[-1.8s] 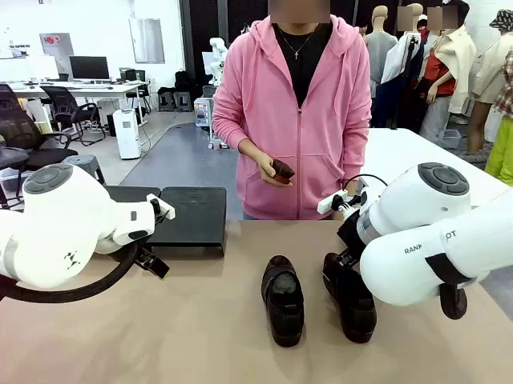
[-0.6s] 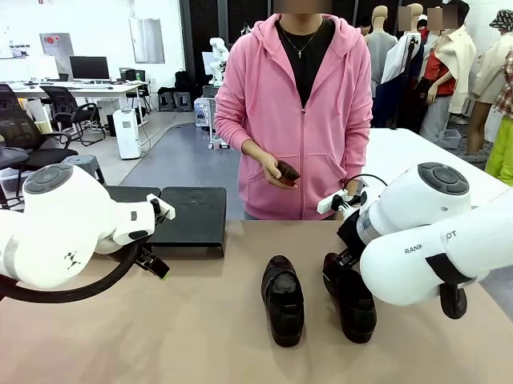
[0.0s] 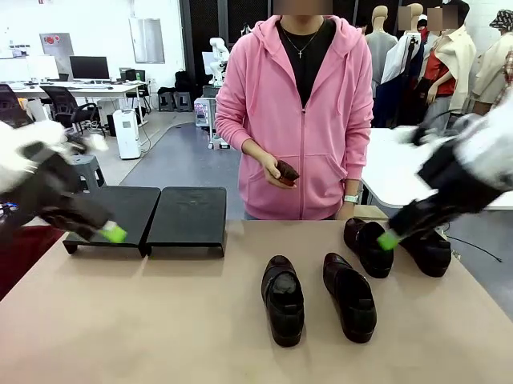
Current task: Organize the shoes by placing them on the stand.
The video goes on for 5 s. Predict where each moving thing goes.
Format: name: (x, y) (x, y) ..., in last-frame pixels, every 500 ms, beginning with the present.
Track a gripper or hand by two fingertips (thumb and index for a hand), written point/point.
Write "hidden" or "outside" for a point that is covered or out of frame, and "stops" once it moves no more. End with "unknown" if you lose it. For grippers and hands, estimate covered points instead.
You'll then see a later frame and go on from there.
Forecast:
black leather shoe: (369, 247) (369, 247) (369, 247) (360, 239) (317, 200) (295, 183) (292, 182) (295, 182) (296, 183) (301, 184) (324, 189)
brown wooden shoe brush: (286, 173) (283, 173) (279, 173) (274, 174) (263, 174) (256, 174) (263, 167) (278, 158) (274, 160) (263, 161) (258, 163)
hand on the left: (279, 177)/(296, 186) (275, 177)/(292, 187) (271, 177)/(288, 187) (266, 177)/(283, 187) (255, 178)/(271, 188) (248, 178)/(264, 188) (261, 168)/(269, 178) (287, 155)/(282, 164) (281, 159)/(277, 167) (263, 157)/(270, 170) (255, 158)/(268, 174)
hand on the right: (336, 219)/(340, 228) (351, 225)/(359, 235) (367, 230)/(378, 242) (370, 226)/(384, 240) (325, 183)/(335, 201) (303, 166)/(311, 189) (302, 168)/(310, 192) (305, 168)/(313, 193) (306, 169)/(316, 192) (313, 169)/(323, 191) (337, 173)/(348, 198)
robot's left gripper: (119, 239)/(92, 238) (45, 227)/(33, 239) (45, 230)/(30, 239) stops
robot's right gripper: (418, 234)/(386, 244) (511, 231)/(473, 225) (494, 230)/(454, 229) (451, 233)/(413, 236) (331, 250)/(296, 261) (349, 251)/(314, 261) (506, 265)/(470, 258) (412, 254)/(371, 255) (415, 240)/(372, 240) outside/(467, 258) (451, 254)/(407, 252)

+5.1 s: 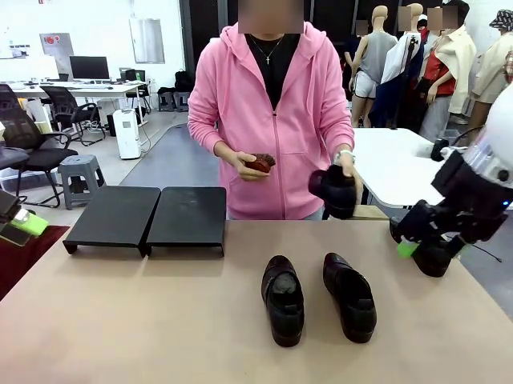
black leather shoe with grey stuffing: (283, 301) (283, 301) (283, 301) (283, 301) (283, 301) (283, 301) (283, 301) (283, 301) (283, 300) (246, 306) (200, 314)
black leather shoe: (333, 191) (363, 231) (375, 248) stops
brown wooden shoe brush: (259, 163) (267, 164) (271, 165) (272, 166) (263, 165) (255, 162) (246, 160) (248, 162) (260, 166) (272, 167) (283, 166)
hand on the left: (256, 158)/(269, 174) (263, 160)/(277, 177) (267, 161)/(280, 178) (268, 162)/(281, 178) (259, 160)/(273, 177) (250, 158)/(264, 174) (241, 156)/(255, 171) (244, 158)/(258, 173) (256, 162)/(270, 177) (269, 163)/(280, 178) (281, 163)/(289, 178)
hand on the right: (347, 175)/(358, 202) (380, 220)/(388, 235) (393, 234)/(400, 240) (394, 228)/(401, 226) outside outside outside outside outside outside outside
robot's right gripper: (448, 254)/(404, 253) outside outside (506, 241)/(459, 228) (335, 281)/(294, 285) (322, 284)/(285, 286) (315, 306)/(283, 309) (305, 296)/(290, 297) (297, 292)/(296, 292) (259, 292)/(257, 291) (216, 314)/(214, 314)

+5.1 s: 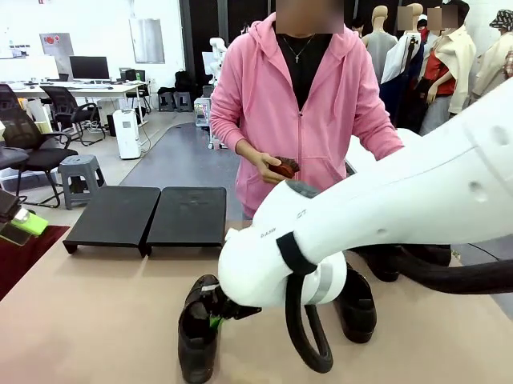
black leather shoe: (422, 246) (422, 246) hidden hidden hidden (295, 170) (293, 170) (298, 170) (303, 171) (310, 173) (318, 175)
brown wooden shoe brush: (283, 167) (281, 167) (279, 166) (274, 164) (267, 164) (256, 164) (255, 163) (259, 164) (263, 164) (270, 163) (288, 142)
hand on the left: (281, 163)/(289, 179) (277, 162)/(287, 179) (276, 162)/(285, 178) (273, 160)/(281, 176) (263, 160)/(274, 176) (251, 159)/(264, 175) (250, 158)/(263, 174) (254, 159)/(267, 175) (259, 160)/(272, 176) (267, 158)/(279, 174) (287, 131)/(296, 148)
hand on the right: outside outside outside outside outside outside (305, 160)/(310, 184) (310, 160)/(316, 185) (315, 161)/(321, 185) (324, 163)/(330, 189) (333, 166)/(339, 190)
robot's left gripper: (44, 230)/(29, 239) (44, 230)/(29, 239) (44, 230)/(29, 239) (44, 229)/(29, 239) (44, 230)/(29, 239) (43, 229)/(28, 239) (43, 229)/(28, 239) (43, 229)/(28, 239) (43, 229)/(28, 239) (46, 230)/(30, 239) (182, 305)/(134, 302)
robot's right gripper: (213, 324)/(212, 324) (210, 325)/(209, 325) (218, 323)/(199, 320) (262, 285)/(225, 277) (240, 336)/(196, 339) (285, 302)/(243, 289) (490, 242)/(457, 200) outside outside stops

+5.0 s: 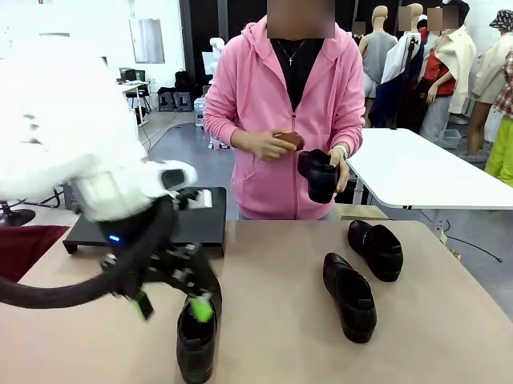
black leather shoe with grey stuffing: (199, 329) (199, 329) (199, 329) (199, 329) (199, 329) (199, 329) (199, 329) (199, 329) (189, 312) (100, 248) (73, 241)
black leather shoe: (318, 175) (322, 172) (325, 171) (326, 170) (328, 170) (327, 168) (320, 165) (314, 159) stops
brown wooden shoe brush: (288, 142) (301, 145) (303, 144) (310, 142) (317, 142) (317, 140) (307, 137) (300, 135) (298, 133) (301, 132) (303, 131)
hand on the left: (287, 131)/(296, 148) (314, 139)/(309, 147) (314, 136)/(309, 144) (322, 136)/(316, 143) (329, 137)/(322, 143) (329, 136)/(322, 141) (317, 132)/(313, 139) (310, 128)/(307, 134) stops
hand on the right: (333, 166)/(339, 190) (338, 162)/(344, 188) (341, 160)/(348, 187) (341, 159)/(347, 185) (343, 159)/(348, 185) (341, 158)/(346, 184) (335, 154)/(338, 181) (328, 147)/(332, 175) (326, 144)/(330, 172) (329, 144)/(334, 171) (330, 144)/(334, 172)
robot's left gripper: (182, 305)/(134, 302) (185, 307)/(137, 304) (208, 318)/(154, 318) (209, 307)/(163, 302) (227, 308)/(186, 308) (246, 336)/(205, 334) (237, 339)/(206, 336) (224, 338)/(215, 337) (199, 322)/(197, 322) (100, 258)/(99, 258) (59, 247)/(57, 247)

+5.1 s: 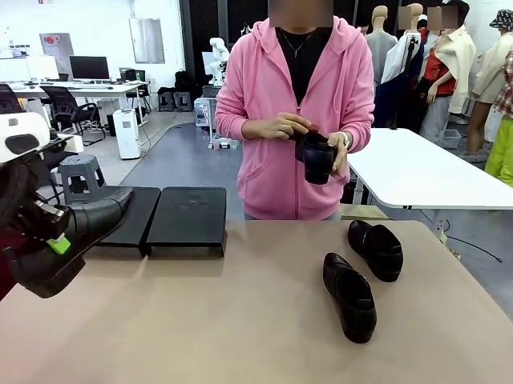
black leather shoe with grey stuffing: (68, 240) (68, 234) (85, 203) (81, 195) (89, 202) (97, 210) stops
black leather shoe: (315, 157) (315, 159) (316, 160) (318, 160) (319, 159) (320, 158) (316, 158) (311, 157) (304, 154) stops
brown wooden shoe brush: (303, 131) (302, 133) (305, 134) (307, 133) (308, 132) (309, 131) (303, 131) (288, 130) (263, 126) stops
hand on the left: (310, 124)/(308, 131) (309, 125)/(306, 132) (312, 126)/(310, 133) (315, 126)/(313, 133) (316, 125)/(314, 132) (317, 124)/(315, 131) (311, 124)/(309, 132) (292, 123)/(295, 132) (259, 121)/(272, 130) (260, 124)/(273, 131) (262, 126)/(275, 134)
hand on the right: (330, 144)/(334, 172) (330, 146)/(334, 173) (332, 148)/(335, 175) (334, 148)/(338, 175) (335, 147)/(340, 173) (336, 146)/(341, 172) (333, 146)/(337, 172) (326, 145)/(332, 171) (319, 143)/(325, 170) stops
robot's left gripper: (62, 248)/(61, 248) (65, 231)/(64, 231) (88, 200)/(87, 200) (83, 204)/(81, 204) (93, 208)/(90, 208) (108, 207)/(89, 203) (122, 206)/(89, 201) (104, 229)/(76, 237) (73, 233)/(40, 252) stops

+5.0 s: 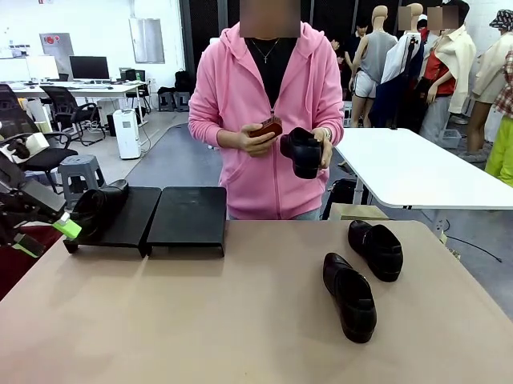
black leather shoe: (302, 153) (306, 155) (332, 166) (384, 199) (418, 241) (417, 250) stops
brown wooden shoe brush: (265, 129) (269, 132) (276, 135) (281, 142) (277, 157) hidden hidden hidden hidden hidden hidden
hand on the left: (262, 126)/(275, 134) (266, 130)/(279, 138) (273, 132)/(286, 140) (278, 139)/(290, 148) (268, 164)/(276, 174) (239, 217)/(234, 223) outside outside outside outside outside
hand on the right: (317, 141)/(323, 167) (321, 143)/(327, 170) (348, 152)/(356, 178) (404, 187)/(414, 205) (442, 235)/(449, 239) (438, 242)/(448, 244) (375, 229)/(384, 234) (325, 219)/(331, 227) (321, 219)/(328, 227) stops
robot's right gripper: outside outside/(509, 214) (491, 228)/(446, 202) outside outside (440, 249)/(396, 226) (343, 276)/(304, 261) (343, 276)/(303, 262) (353, 295)/(314, 293) (344, 306)/(308, 301) (327, 298)/(308, 294)

